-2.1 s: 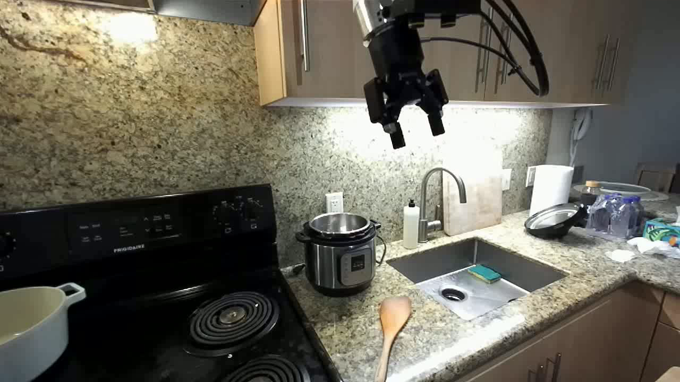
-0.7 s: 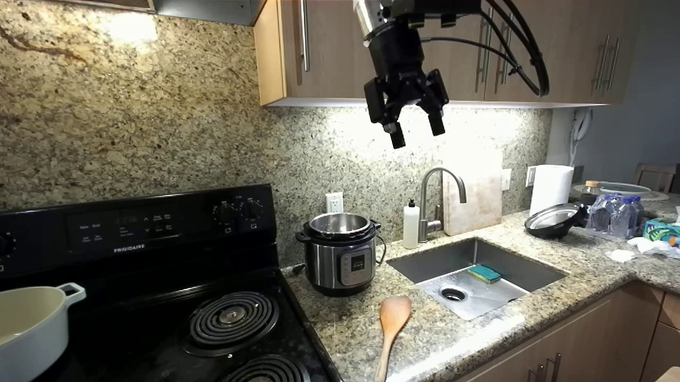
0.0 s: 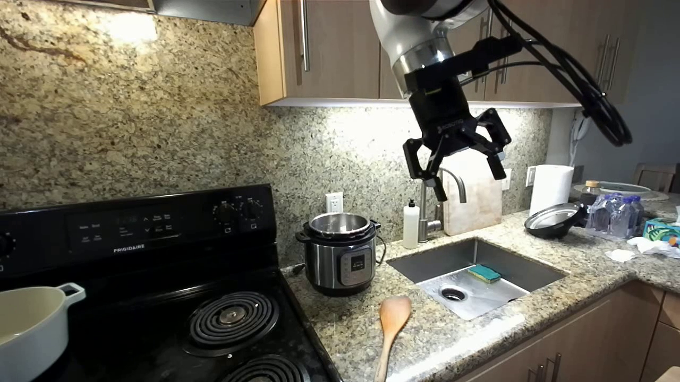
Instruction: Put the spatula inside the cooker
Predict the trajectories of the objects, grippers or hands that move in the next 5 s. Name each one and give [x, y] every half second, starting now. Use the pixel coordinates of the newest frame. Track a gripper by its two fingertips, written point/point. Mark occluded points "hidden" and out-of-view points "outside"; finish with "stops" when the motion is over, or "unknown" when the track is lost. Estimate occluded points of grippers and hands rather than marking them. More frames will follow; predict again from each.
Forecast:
gripper: [499, 179]/[446, 200] [483, 189]/[430, 207] [444, 256]/[396, 266] [460, 259]/[413, 276] [448, 337]/[405, 339] [433, 346]/[393, 334] [430, 345]/[390, 332] [411, 357]/[375, 341] [391, 372]/[355, 359] [391, 373]/[355, 363] [383, 375]/[363, 371]

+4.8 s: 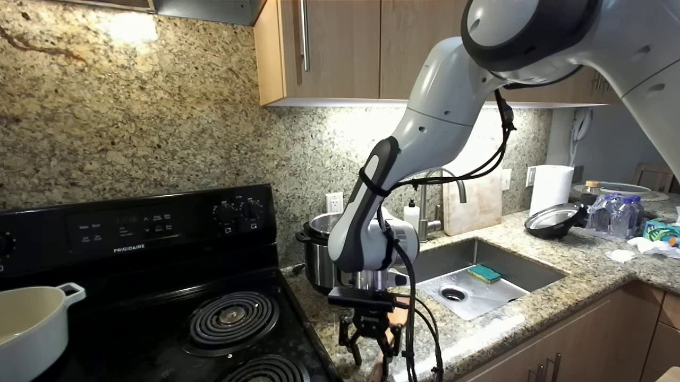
wooden spatula: [390, 336] [383, 336] [380, 337] [387, 333] [395, 328] [414, 309] [416, 290] [412, 270] [407, 249] [398, 226] [384, 213]
gripper: [385, 374]/[359, 368] [377, 376]/[366, 375] [375, 378]/[364, 376] [376, 372]/[365, 370] [396, 353]/[384, 353] [425, 324]/[414, 326] [426, 303]/[415, 305] [422, 282]/[411, 283] [419, 260]/[409, 262] [409, 237]/[399, 240] [396, 220]/[386, 223]

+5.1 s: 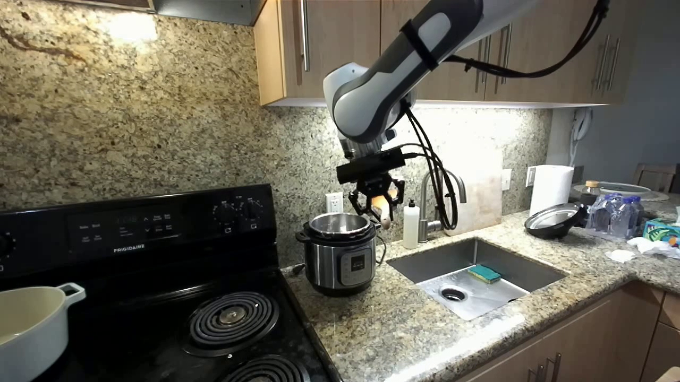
wooden spatula: [380, 210] [361, 216] [353, 220] [345, 225] [338, 228] [335, 228] [332, 227] [334, 226] [337, 226] stops
gripper: [392, 220]/[382, 222] [373, 226]/[363, 229] [363, 242]/[353, 245] [358, 234]/[349, 237] [357, 238]/[347, 240] [355, 239]/[345, 241] [348, 236]/[338, 238] [354, 224]/[333, 227] [363, 217]/[329, 222] [367, 213]/[333, 215] [387, 213]/[352, 216]

